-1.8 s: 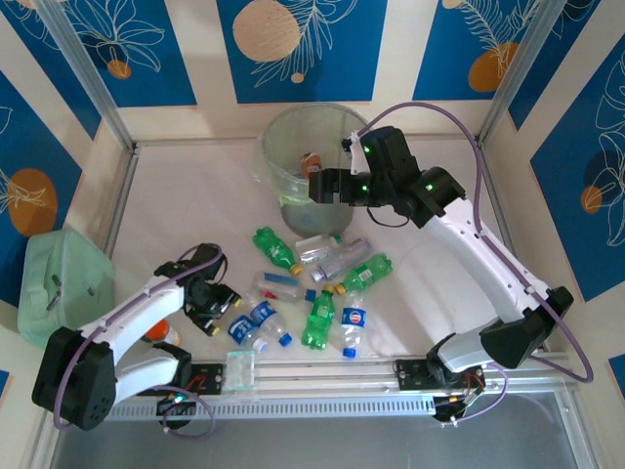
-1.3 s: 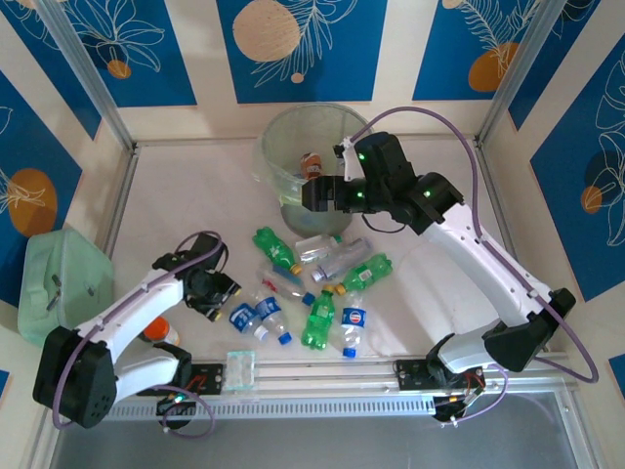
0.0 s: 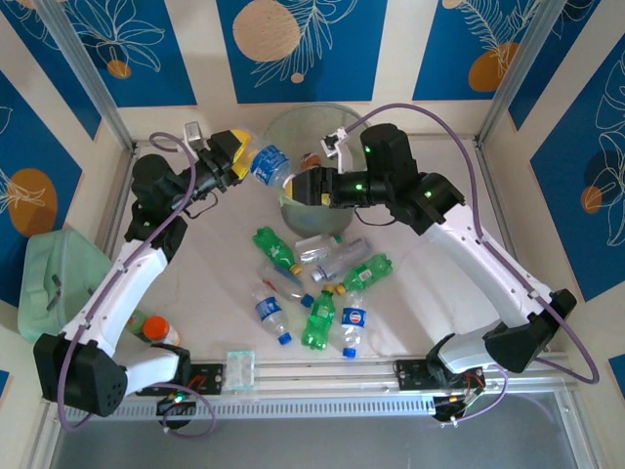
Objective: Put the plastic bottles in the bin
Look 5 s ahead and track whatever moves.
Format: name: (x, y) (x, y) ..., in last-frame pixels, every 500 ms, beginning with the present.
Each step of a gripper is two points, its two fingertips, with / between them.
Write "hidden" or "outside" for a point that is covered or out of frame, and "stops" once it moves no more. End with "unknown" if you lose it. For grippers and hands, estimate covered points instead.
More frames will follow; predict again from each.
clear bottle with blue label and white cap: (267, 163) (270, 167) (271, 169) (280, 159) (289, 157) (295, 165) (301, 172) stops
green bottle with yellow cap: (276, 250) (276, 250) (276, 250) (276, 250) (276, 250) (276, 250) (276, 250) (276, 250) (276, 250) (276, 250) (272, 224)
robot's left gripper: (251, 150)/(248, 137) (258, 154)/(254, 141) (260, 155)/(256, 142) (260, 164)/(257, 138) (233, 183)/(246, 162) (233, 233)/(249, 213) (240, 248)/(258, 229) (250, 255)/(267, 237) (259, 252)/(275, 235) (262, 249)/(275, 236) (260, 221)/(271, 208)
robot's right gripper: (288, 191)/(305, 192) (288, 189)/(299, 190) (289, 188)/(294, 189) (289, 189)/(295, 189) (320, 148)/(327, 150) (327, 144)/(344, 149) (317, 142)/(344, 148) (292, 198)/(319, 197) (288, 208)/(315, 206) stops

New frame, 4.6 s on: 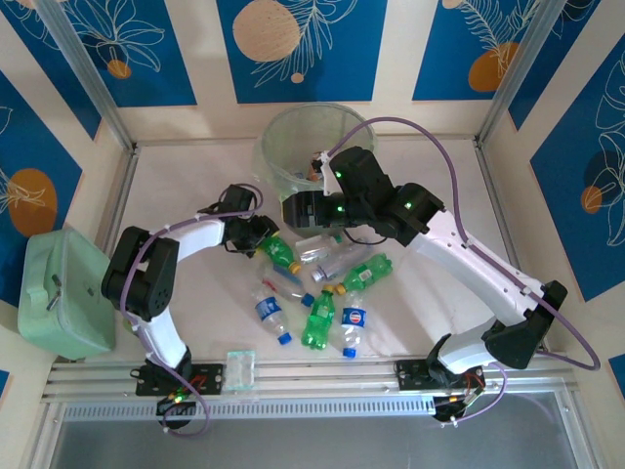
green bottle with yellow cap: (276, 250) (271, 217) (268, 194) (267, 185) (267, 182) (284, 155) (304, 122) (302, 135) hidden hidden hidden
robot's left gripper: (263, 247)/(275, 235) (258, 211)/(267, 197) (253, 188)/(257, 176) (258, 171)/(257, 161) (259, 170)/(257, 159) (252, 180)/(254, 162) (238, 208)/(250, 190) (235, 234)/(249, 215) (231, 253)/(249, 235) (228, 290)/(253, 274) (244, 304)/(270, 290)
robot's right gripper: (287, 212)/(314, 209) (289, 210)/(316, 207) (280, 208)/(308, 204) (280, 213)/(300, 210) (281, 212)/(290, 211) (289, 196)/(298, 195) (311, 152)/(320, 153) (309, 152)/(322, 154) (304, 151)/(327, 154) (342, 190)/(367, 194) (349, 226)/(375, 231)

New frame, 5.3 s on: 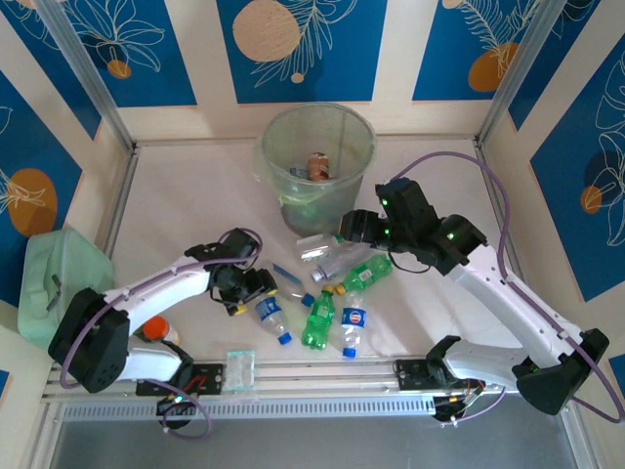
Pepsi bottle with blue cap: (270, 313) (270, 302) (270, 292) (269, 241) (272, 205) (294, 169) (316, 132) (317, 145) (311, 166) (303, 168) (303, 168)
robot's left gripper: (247, 307)/(271, 293) (252, 307)/(271, 295) (253, 284)/(269, 272) (253, 217)/(259, 203) (263, 194)/(264, 182) (264, 197)/(265, 178) (250, 197)/(260, 181) (249, 216)/(261, 200) (247, 228)/(260, 211) (246, 240)/(260, 223) (246, 242)/(260, 225)
robot's right gripper: (347, 226)/(372, 231) (344, 229)/(370, 234) (316, 241)/(340, 242) (288, 239)/(308, 239) (291, 233)/(302, 234) (294, 230)/(301, 230) (320, 170)/(327, 172) (336, 157)/(351, 163) (342, 150)/(364, 159) (366, 224)/(393, 236) (364, 256)/(389, 273)

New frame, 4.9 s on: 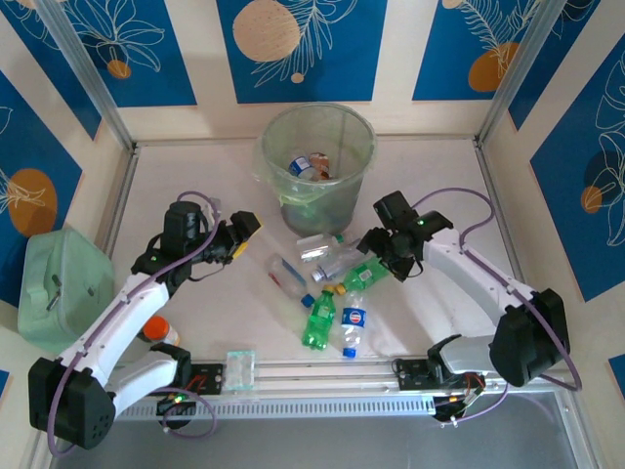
Pepsi bottle with blue cap: (353, 322) (353, 322) (353, 322) (353, 320) (351, 283) (347, 244) (342, 218) (339, 200) (342, 198) (331, 145) (322, 148)
green bottle with yellow cap: (365, 275) hidden hidden hidden (370, 278) (375, 286) (382, 297) (388, 307) (387, 305) (381, 295) (378, 291)
robot's left gripper: (246, 241)/(260, 224) (247, 245)/(261, 227) (247, 247)/(261, 229) (247, 248)/(261, 230) (250, 232)/(264, 216) (294, 220)/(300, 213) (316, 228)/(318, 223) (317, 227)/(317, 225) (307, 209)/(310, 209) (301, 142)/(307, 142) (287, 124)/(301, 117)
robot's right gripper: (367, 252)/(392, 270) (350, 293)/(382, 305) (342, 300)/(371, 307) (345, 302)/(367, 306) (344, 262)/(364, 268) (351, 195)/(363, 207) (350, 174)/(357, 187) (349, 170)/(355, 184) (382, 216)/(409, 244) (403, 259)/(431, 288) (389, 268)/(416, 296)

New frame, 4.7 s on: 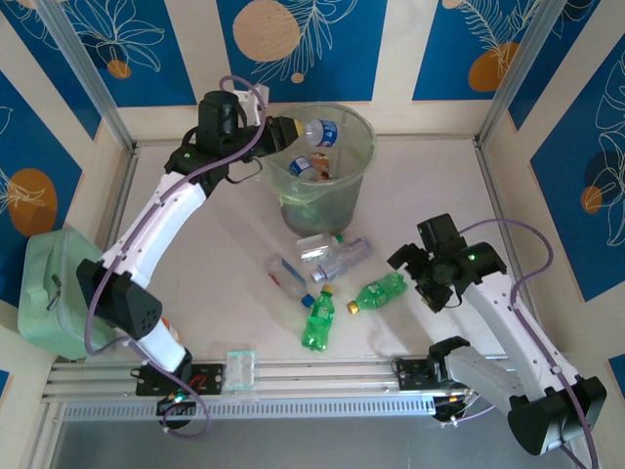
Pepsi bottle with blue cap: (319, 133) (324, 157) (332, 172) (328, 174) stops
green bottle with yellow cap: (379, 292) (377, 290) (380, 296) (384, 302) (382, 298) (379, 291) (364, 252) (350, 212) (343, 193) stops
robot's left gripper: (292, 131)/(298, 129) (281, 124)/(301, 113) (262, 133)/(281, 125) (260, 198)/(275, 194) (264, 205)/(277, 200) (265, 204)/(279, 198) (293, 208)/(302, 201) (319, 220)/(321, 219) (324, 224)/(324, 223) stops
robot's right gripper: (397, 267)/(425, 296) (385, 269)/(411, 297) (375, 263)/(400, 289) (381, 275)/(406, 301) (386, 280)/(405, 300) (384, 273)/(400, 288) (361, 216)/(377, 226) (353, 166)/(365, 176) (350, 158)/(360, 169) stops

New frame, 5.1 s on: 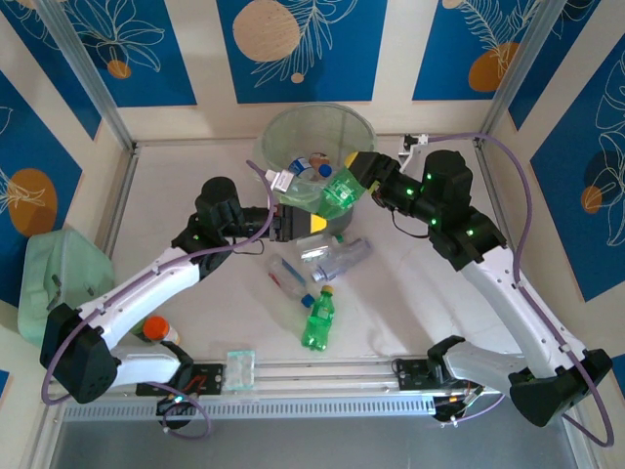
green bottle with yellow cap: (342, 192) (329, 148) (320, 110) (313, 114) (315, 147) (318, 154) stops
green bottle with yellow cap: (319, 320) (319, 320) (319, 320) (319, 320) (319, 320) (319, 320) (319, 320) (319, 320) (323, 320) (323, 317) (322, 260)
robot's left gripper: (325, 224)/(325, 224) (318, 209)/(322, 210) (298, 141)/(306, 144) (292, 141)/(300, 144) (275, 135)/(299, 144) (247, 135)/(277, 139) (227, 216)/(253, 213) (239, 221)/(262, 216) (241, 223)/(263, 218) (241, 223)/(264, 217) (259, 215)/(279, 211)
robot's right gripper: (348, 161)/(358, 172) (359, 159)/(380, 181) (399, 192)/(421, 220) (401, 206)/(423, 234) (395, 214)/(419, 240) (336, 262)/(369, 272) (313, 298)/(346, 303) (311, 305)/(341, 309) (314, 311)/(338, 314) (315, 308)/(336, 311) (312, 253)/(331, 258)

